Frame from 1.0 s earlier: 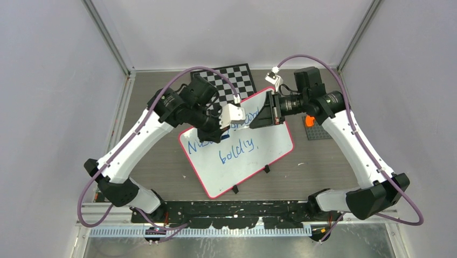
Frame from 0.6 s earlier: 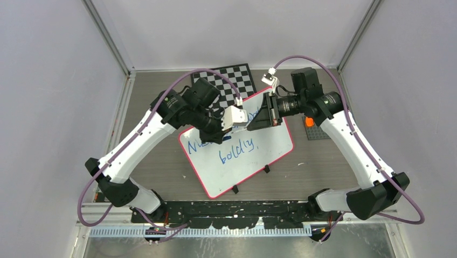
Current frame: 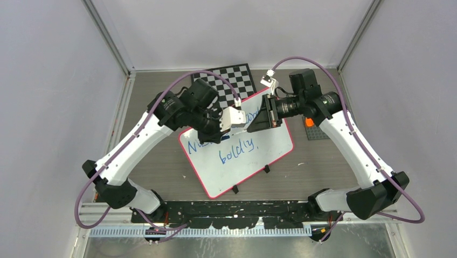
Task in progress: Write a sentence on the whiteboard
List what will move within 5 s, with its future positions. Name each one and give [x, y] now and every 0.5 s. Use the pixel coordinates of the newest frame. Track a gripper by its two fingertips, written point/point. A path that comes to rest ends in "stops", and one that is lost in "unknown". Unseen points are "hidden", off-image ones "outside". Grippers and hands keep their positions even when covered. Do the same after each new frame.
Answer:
blue marker cap: [225, 138] [225, 138] [226, 138] [226, 139] [227, 140] [229, 140] [230, 139] [232, 139] [233, 140] [233, 140] [236, 138]
robot's left gripper: [221, 140]/[221, 141] [221, 141]/[221, 142] [221, 141]/[221, 142] [221, 141]/[221, 142] [222, 143]/[222, 144] [227, 141]/[227, 142] [229, 142]/[230, 143] [230, 141]/[230, 142] [230, 141]/[230, 145] [230, 132]/[231, 147] [239, 138]/[239, 140]
robot's right gripper: [248, 130]/[249, 130] [247, 133]/[248, 132] [247, 133]/[248, 132] [247, 133]/[248, 133] [246, 133]/[247, 133] [245, 134]/[246, 134] [243, 136]/[244, 136] stops

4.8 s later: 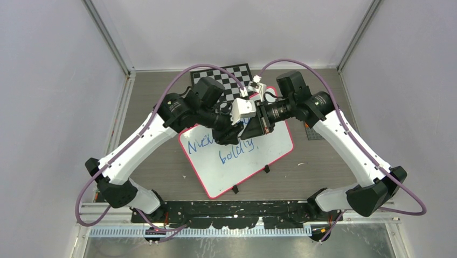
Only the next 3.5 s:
white marker pen: [247, 128] [230, 117] [180, 92] [148, 114] [153, 144] [157, 151] stops
blue marker cap: [236, 139] [221, 130] [174, 108] [144, 129] [148, 155] [152, 162] stops
robot's left gripper: [237, 134]/[239, 142] [232, 135]/[233, 136] [192, 99]/[193, 99] [148, 124]/[149, 124] [151, 152]/[152, 152] [151, 157]/[156, 157] [143, 147]/[158, 148] [130, 106]/[149, 107]
robot's right gripper: [242, 138]/[242, 137] [242, 129]/[247, 127] [271, 96]/[280, 97] [295, 105]/[306, 108] [295, 119]/[306, 122] [295, 119]/[306, 122] [296, 115]/[307, 118] [313, 100]/[326, 103]

